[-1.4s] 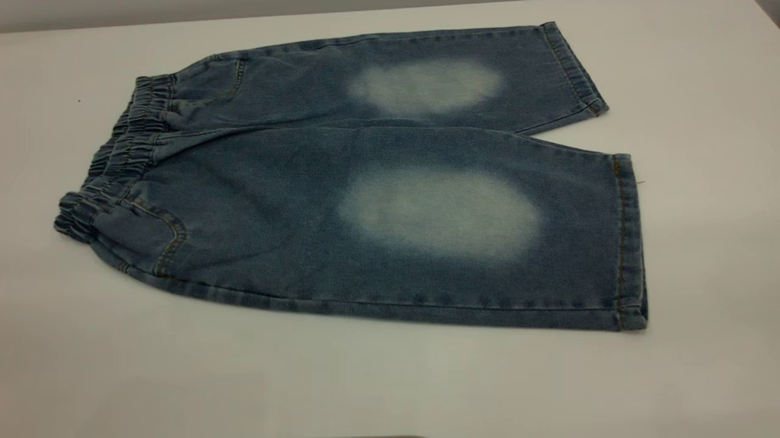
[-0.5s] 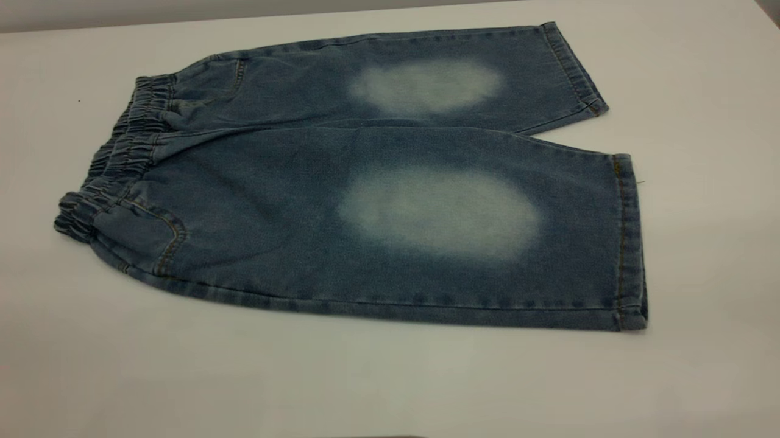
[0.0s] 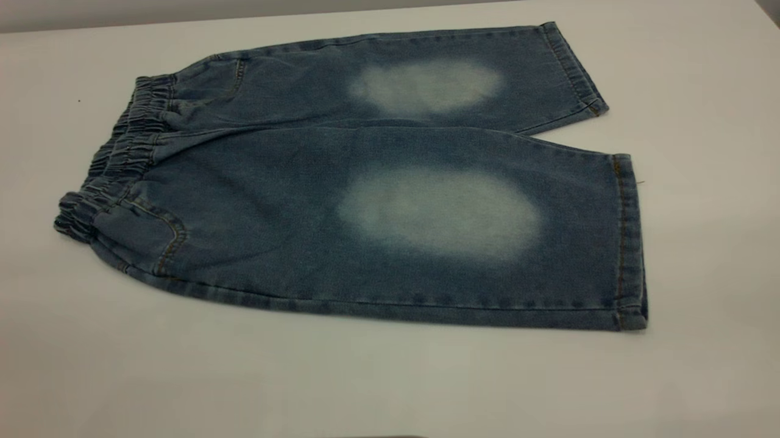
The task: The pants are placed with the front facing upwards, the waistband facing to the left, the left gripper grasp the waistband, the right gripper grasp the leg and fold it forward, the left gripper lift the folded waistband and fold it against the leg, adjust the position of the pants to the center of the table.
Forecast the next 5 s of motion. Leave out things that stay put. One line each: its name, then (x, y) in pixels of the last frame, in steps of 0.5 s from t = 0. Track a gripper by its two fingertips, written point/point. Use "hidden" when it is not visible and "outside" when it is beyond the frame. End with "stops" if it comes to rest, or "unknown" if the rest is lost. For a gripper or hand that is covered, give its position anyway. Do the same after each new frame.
left gripper: outside outside outside outside outside (23, 168)/(1, 194) (69, 206)/(8, 222) (94, 222)/(28, 234) (99, 222)/(74, 230) (84, 207)/(74, 211) (78, 179)/(68, 184)

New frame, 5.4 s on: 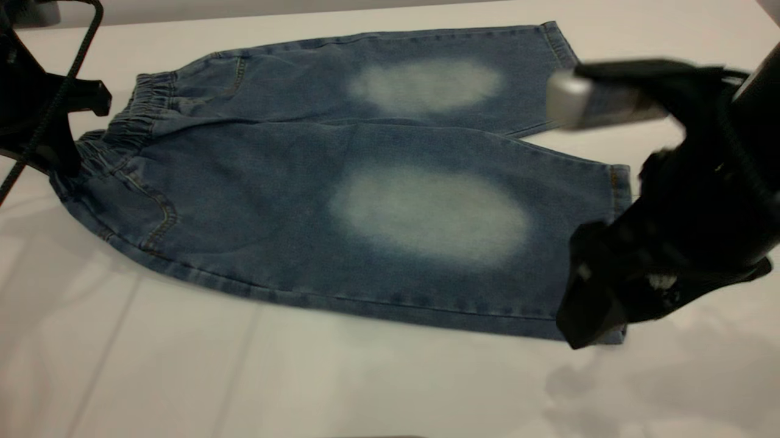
blue denim pants: (361, 179) (361, 179) (361, 179) (352, 168) (344, 158) (335, 141) (334, 127) (337, 113) (345, 100) (349, 87) (346, 77)
left gripper: (78, 172)/(67, 176) (78, 172)/(67, 176) (78, 172)/(67, 176) (69, 163)/(58, 167) (61, 153)/(50, 158) (45, 151)/(34, 156) (72, 110)/(61, 116) (107, 85)/(96, 91) (150, 82)/(138, 87) (178, 77)/(168, 82) (174, 55)/(164, 60)
right gripper: (573, 346)/(594, 309) (577, 350)/(596, 316) (576, 347)/(590, 322) (582, 291)/(588, 270) (587, 235)/(586, 218) (619, 163)/(612, 150) (568, 88)/(562, 76) (534, 37)/(527, 28) (525, 16)/(518, 10) outside (542, 12)/(535, 4)

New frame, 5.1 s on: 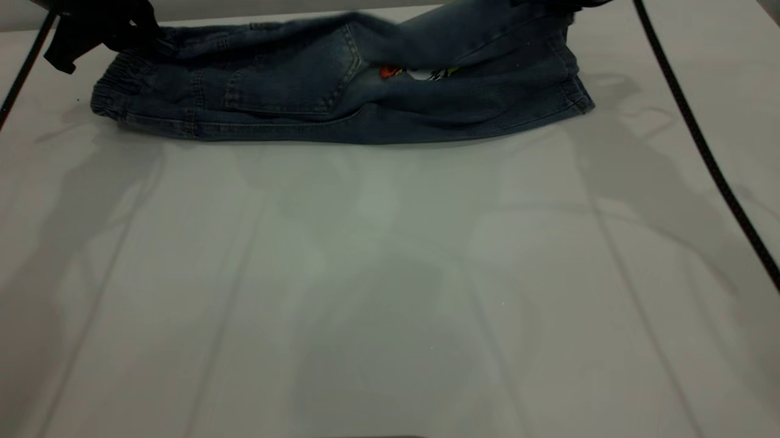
blue denim pants: (346, 75) (347, 76) (345, 74) (344, 73) (344, 73) (344, 73) (344, 73) (346, 72) (341, 66) (331, 69) (323, 75)
left gripper: (173, 51)/(163, 56) (170, 46)/(159, 51) (168, 18)/(140, 42) (117, 10)/(74, 31) (115, 42)/(73, 59) (130, 83)/(90, 97) (158, 80)/(115, 89) (162, 76)/(144, 83) (151, 28)/(141, 34) outside outside
right gripper: (542, 12)/(535, 4) (549, 16)/(535, 5) outside (495, 35)/(562, 23) outside outside outside outside (389, 5)/(405, 0) (390, 66)/(398, 55) (381, 132)/(381, 116)

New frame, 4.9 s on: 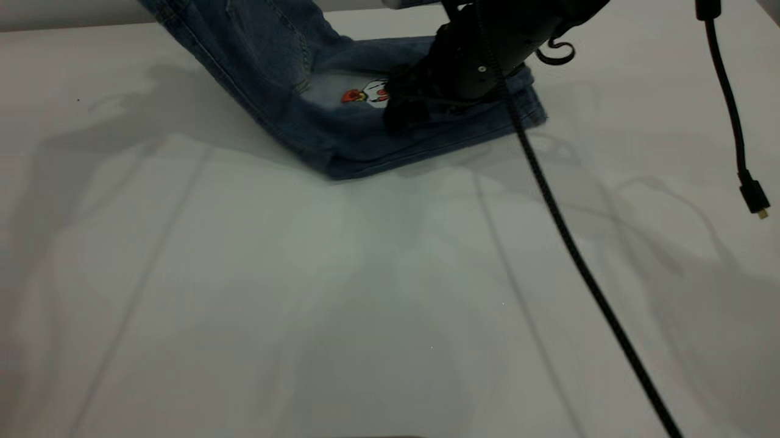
blue denim pants: (323, 73) (323, 88) (334, 93) (348, 95) (359, 99) (373, 105) (386, 117) (396, 128) (400, 133) (396, 129) (388, 119)
left gripper: outside outside outside outside outside outside outside (434, 11)/(401, 12) (375, 65)/(361, 61) (380, 142)/(358, 122) (375, 134)/(331, 114)
right gripper: (392, 133)/(391, 117) (323, 130)/(327, 114) (363, 138)/(366, 123) (418, 156)/(416, 143) (480, 72)/(476, 60) outside outside outside outside outside outside

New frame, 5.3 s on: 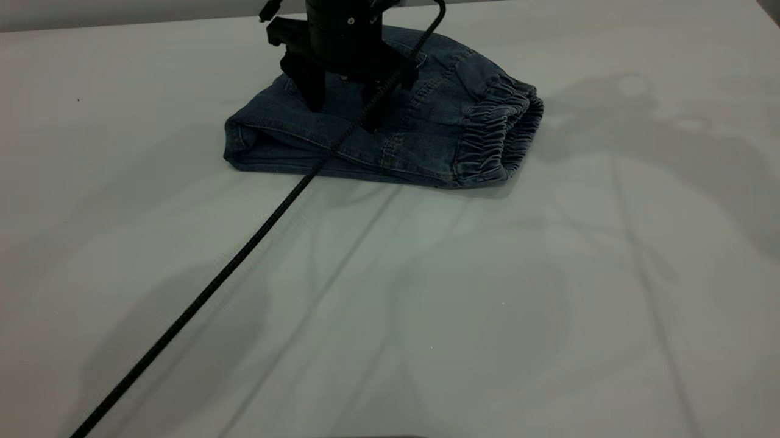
blue denim pants: (384, 113) (394, 117) (403, 120) stops
left gripper: (372, 129)/(316, 109) (384, 86)/(329, 69) (397, 44)/(342, 28) outside outside outside outside outside outside outside outside

